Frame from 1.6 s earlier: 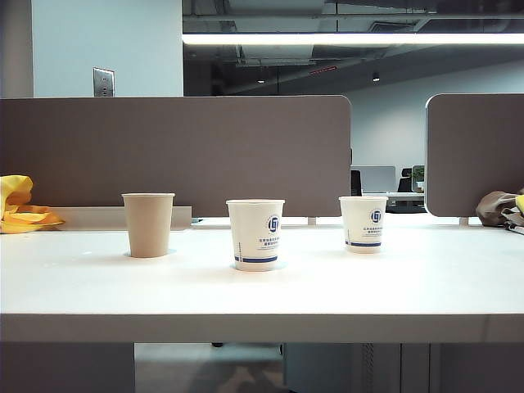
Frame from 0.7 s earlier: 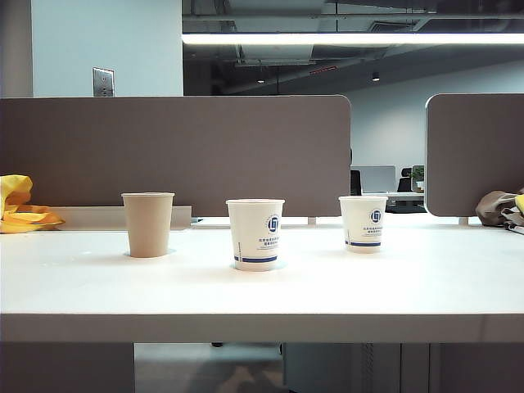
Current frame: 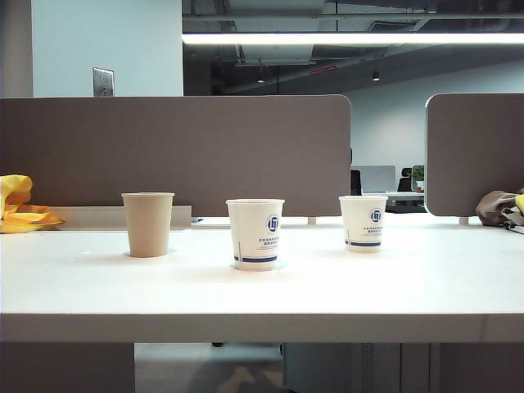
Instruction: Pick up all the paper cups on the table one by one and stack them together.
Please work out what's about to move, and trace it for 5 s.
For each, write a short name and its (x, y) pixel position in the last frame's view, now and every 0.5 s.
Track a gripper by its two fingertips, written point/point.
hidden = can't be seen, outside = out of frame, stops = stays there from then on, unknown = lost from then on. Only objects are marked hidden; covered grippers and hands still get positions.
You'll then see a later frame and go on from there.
brown paper cup: (148, 224) (148, 224) (148, 224) (148, 224) (148, 224) (148, 224) (148, 224) (148, 224) (148, 224) (148, 216) (147, 203)
robot's left gripper: outside outside outside outside outside outside (110, 41)/(113, 40) (127, 108)/(153, 118) (145, 121)/(179, 140) (151, 180)/(182, 201) (166, 190)/(168, 192)
robot's right gripper: outside outside outside outside outside outside (275, 81)/(277, 81) (288, 75)/(290, 75) (291, 75)/(293, 74) (291, 67)/(293, 67) (296, 71)/(297, 71)

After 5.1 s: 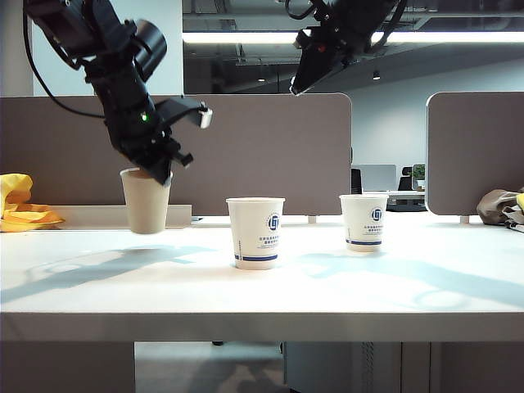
brown paper cup: (147, 201) (203, 142) (242, 117) (245, 157) (259, 160) (253, 180) (256, 215) (256, 220) stops
robot's left gripper: (167, 182)/(169, 183) (205, 71)/(208, 70) (257, 88)/(259, 88) (261, 127)/(264, 127) (279, 132)/(282, 132) (275, 135)/(278, 135) (266, 135)/(288, 136) (284, 90)/(308, 89) (311, 100)/(359, 90) (272, 51)/(311, 34) (244, 85)/(280, 70)
robot's right gripper: (298, 71)/(299, 71) (326, 80)/(328, 80) (356, 43)/(358, 44) (365, 31)/(367, 32) (367, 33)/(369, 33) (368, 34)/(370, 34) (369, 34)/(370, 34) (388, 26)/(390, 26) (421, 32)/(423, 32) (364, 149)/(366, 148) (365, 176)/(380, 158)

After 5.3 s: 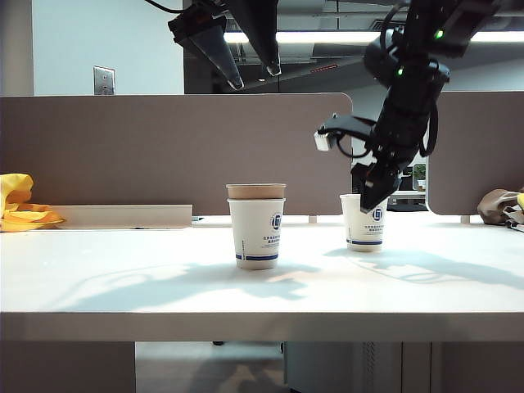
white paper cup with blue logo: (363, 223) (372, 220) (355, 179) (329, 126) (301, 91) (281, 120) (274, 133) (275, 135) (272, 119) (262, 109) (258, 107)
robot's left gripper: (241, 86)/(278, 71) (234, 94)/(269, 84) (213, 99)/(247, 91) (196, 108)/(234, 93) (151, 47)/(199, 26) (134, 4)/outside (132, 5)/outside (131, 6)/outside (132, 6)/outside (141, 3)/outside (141, 3)/outside
robot's right gripper: (364, 195)/(376, 177) (358, 205)/(365, 195) (368, 186)/(369, 184) (341, 94)/(343, 94) (287, 62)/(289, 62) (265, 92)/(267, 91) (257, 112)/(258, 112) (261, 93)/(263, 94) (255, 85)/(257, 86) (242, 73)/(244, 73) (246, 74)/(248, 74)

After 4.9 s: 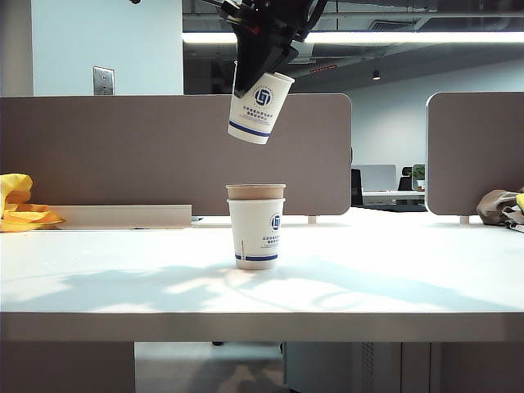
white paper cup with blue logo: (258, 105) (257, 114) (266, 128) (266, 118) (264, 125) (264, 157) (263, 173) (262, 196) (260, 213) stops
robot's left gripper: (141, 3)/outside (141, 3)/outside (142, 4)/outside (142, 4)/outside (142, 4)/outside (142, 4)/outside (142, 4)/outside (142, 4)/outside (142, 4)/outside outside outside
robot's right gripper: (242, 72)/(244, 72) (247, 76)/(249, 76) (249, 108)/(251, 108) (251, 54)/(252, 54) (249, 100)/(250, 100) (248, 130)/(250, 130) (246, 145)/(247, 145) (244, 154)/(252, 153) (244, 150)/(260, 147) (275, 50)/(277, 50) outside

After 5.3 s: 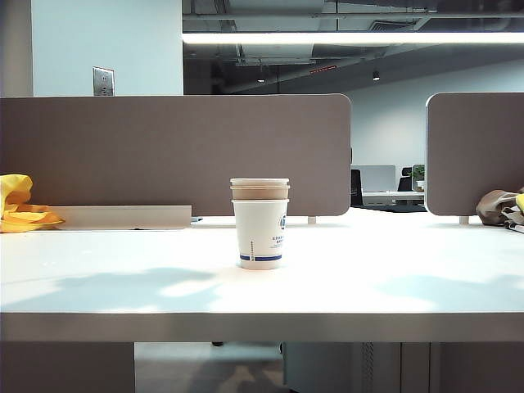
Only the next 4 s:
robot's left gripper: outside outside outside outside (21, 170)/(24, 168) (13, 208)/(17, 206) (13, 217)/(17, 216) outside outside
robot's right gripper: outside outside outside (489, 17)/(491, 20) (488, 181)/(491, 182) (494, 205)/(497, 206) (495, 204)/(497, 204) outside outside

